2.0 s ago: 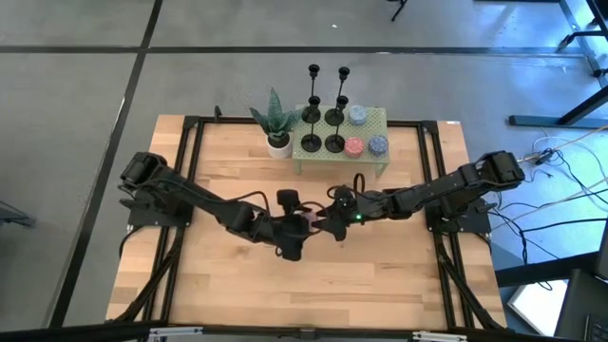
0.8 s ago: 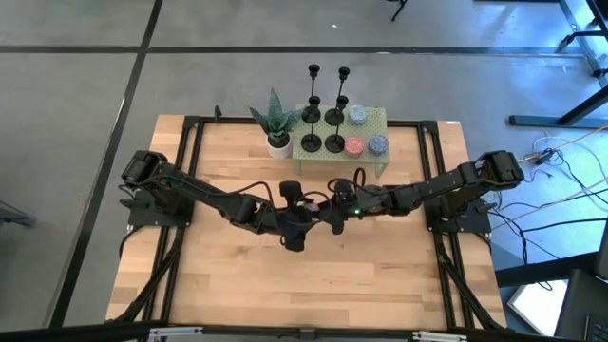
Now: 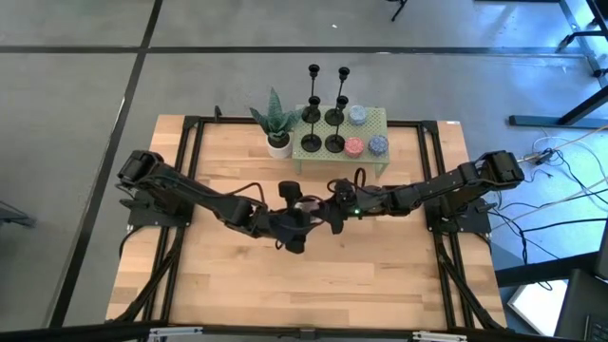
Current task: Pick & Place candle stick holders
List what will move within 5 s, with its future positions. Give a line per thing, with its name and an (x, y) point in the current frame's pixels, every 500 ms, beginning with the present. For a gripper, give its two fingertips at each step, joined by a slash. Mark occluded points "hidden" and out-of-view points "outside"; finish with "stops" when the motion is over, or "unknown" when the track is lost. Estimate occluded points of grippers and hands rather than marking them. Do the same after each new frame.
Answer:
mauve patterned candle tin: (311, 210) (312, 209) (346, 192) (391, 145) (403, 126) (396, 115) (386, 115) (376, 116) stops
robot's left gripper: (315, 200)/(316, 222) (291, 188)/(296, 211) (277, 191)/(282, 215) (270, 181)/(277, 202) (264, 176)/(269, 197) (235, 156)/(243, 179) (238, 164)/(245, 187) stops
robot's right gripper: (310, 212)/(314, 206) (313, 212)/(316, 205) (349, 195)/(349, 190) (391, 148)/(394, 148) (404, 128)/(408, 130) (398, 115)/(402, 118) (389, 110)/(394, 114) (377, 116)/(382, 119) (376, 117)/(381, 120) (376, 115)/(383, 118) (378, 105)/(384, 106)

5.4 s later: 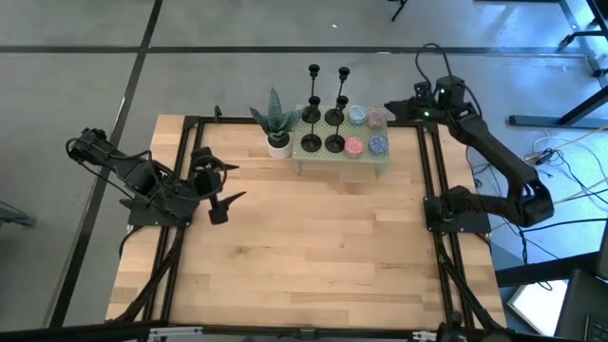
robot's left gripper: (239, 167)/(245, 191) (239, 168)/(245, 191) (239, 168)/(245, 191) (239, 169)/(245, 192) (238, 165)/(245, 188) (220, 152)/(231, 173) (224, 168)/(233, 189) (218, 166)/(226, 185) (231, 193)/(229, 216) (234, 198)/(230, 221) (238, 188)/(236, 210)
robot's right gripper: (384, 104)/(388, 102) (384, 121)/(384, 121) (384, 122)/(384, 122) (375, 119)/(375, 119) (379, 113)/(379, 113) (383, 149)/(383, 149) (373, 185)/(373, 184) (376, 191)/(376, 191) stops

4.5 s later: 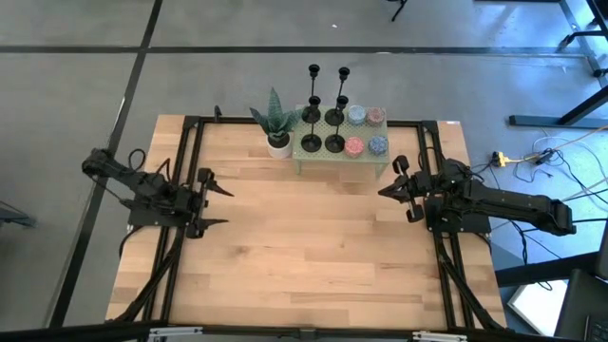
robot's left gripper: (234, 198)/(230, 221) (238, 188)/(236, 210) (240, 183)/(239, 204) stops

